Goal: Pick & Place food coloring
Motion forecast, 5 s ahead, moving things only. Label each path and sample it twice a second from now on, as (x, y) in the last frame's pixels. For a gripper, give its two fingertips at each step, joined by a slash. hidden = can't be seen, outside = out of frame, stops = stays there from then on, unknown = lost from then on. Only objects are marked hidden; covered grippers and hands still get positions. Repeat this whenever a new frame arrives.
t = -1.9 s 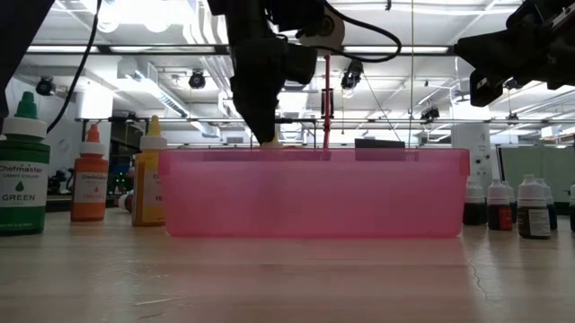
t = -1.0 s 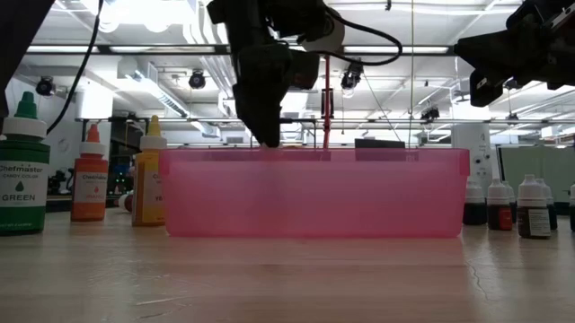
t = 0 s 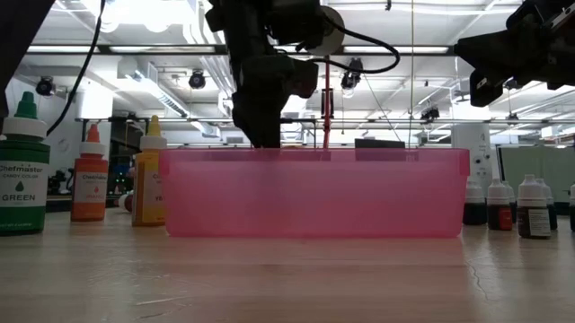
yellow food coloring bottle: (271, 176) (276, 172) (301, 146) (319, 144) (318, 154) (323, 149) (321, 151) (322, 153) (323, 158) (321, 163) (321, 163)
robot's left gripper: (270, 163)/(274, 158) (275, 158)/(278, 155) (298, 133)/(302, 128) (316, 131)/(319, 126) (316, 140)/(319, 136) (320, 135)/(323, 131) (317, 137)/(320, 134) (319, 138)/(321, 134) (317, 145)/(319, 142) stops

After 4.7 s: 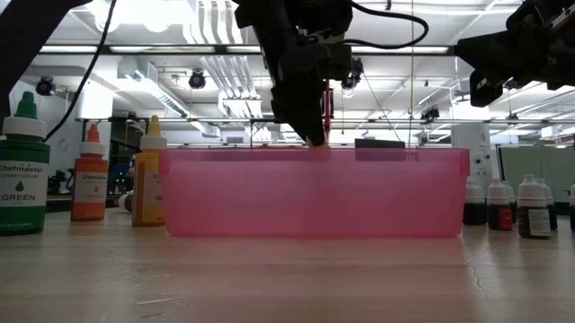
yellow food coloring bottle: (321, 163) (321, 163) (321, 163) (321, 163) (321, 165) (320, 170) (320, 174) stops
robot's left gripper: (317, 147)/(319, 145) (317, 147)/(319, 145) (317, 148)/(319, 145) (317, 148)/(320, 144) (316, 148)/(319, 145) (316, 154)/(320, 151) (316, 154)/(320, 151) (315, 155)/(319, 151) (319, 137)/(324, 132) (312, 85)/(316, 76) (280, 81)/(282, 70)

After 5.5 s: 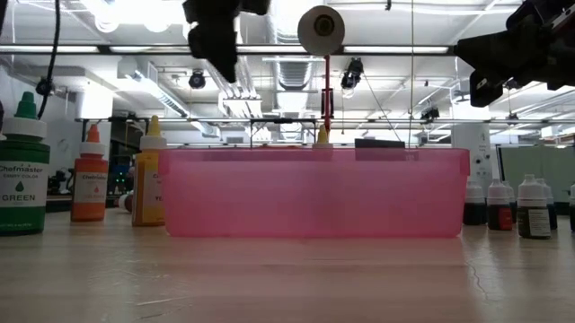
yellow food coloring bottle: (152, 175) (152, 175) (152, 175) (152, 175) (152, 175) (152, 175) (153, 173) (158, 163) (163, 154) (203, 120) (243, 120)
pink plastic bin: (314, 192) (314, 192) (314, 192) (314, 192) (314, 192) (314, 192) (314, 192) (314, 192) (314, 192) (326, 192) (332, 192)
robot's left gripper: (230, 79)/(232, 67) (170, 91)/(164, 80) (165, 118)/(155, 109) (161, 136)/(150, 128) (161, 141)/(149, 135) (160, 145)/(149, 139) (156, 153)/(145, 148) (155, 155)/(147, 152) (161, 142)/(155, 139) (201, 93)/(198, 87) (245, 104)/(244, 100)

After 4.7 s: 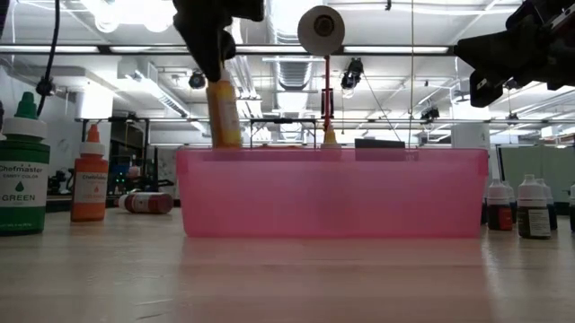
yellow food coloring bottle: (223, 104) (257, 131) (286, 153) (293, 156) (298, 157) (296, 154) (295, 150) (293, 148) (291, 146) (292, 139) (292, 140)
pink plastic bin: (332, 192) (332, 192) (331, 192) (328, 192) (325, 192) (325, 192) (324, 192) stops
robot's left gripper: (218, 89)/(216, 84) (261, 114)/(261, 111) (281, 139)/(281, 138) (292, 142)/(292, 140) (294, 141)/(295, 139) (287, 139)/(287, 137) (289, 131)/(290, 128) (288, 134)/(289, 131) (287, 133)/(286, 130) (289, 117)/(288, 112) (286, 139)/(286, 136)

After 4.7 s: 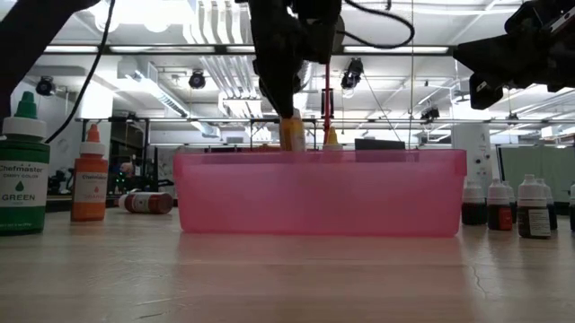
yellow food coloring bottle: (292, 135) (292, 144) (292, 154) (303, 168) (304, 173) stops
robot's left gripper: (287, 124)/(287, 120) (286, 140)/(286, 137) (287, 143)/(287, 141) (297, 153)/(297, 150) (298, 160)/(298, 157) (297, 160)/(298, 156) (289, 131)/(289, 125) (278, 115)/(280, 108) (250, 104)/(252, 96) (146, 112)/(142, 103) (91, 113)/(82, 106)

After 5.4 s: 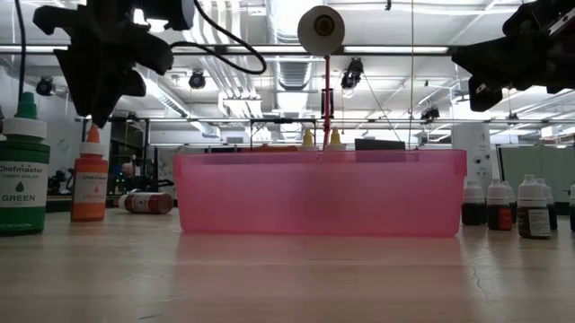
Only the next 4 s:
orange food coloring bottle: (90, 177) (91, 177) (92, 177) (92, 177) (94, 175) (121, 150) (162, 116) (209, 106) (253, 120)
robot's left gripper: (95, 125)/(85, 119) (95, 144)/(84, 140) (91, 157)/(81, 154) (90, 158)/(82, 156) (90, 156)/(83, 154) (111, 135)/(106, 132) (156, 97)/(154, 92) (198, 98)/(196, 93) (245, 104)/(243, 100)

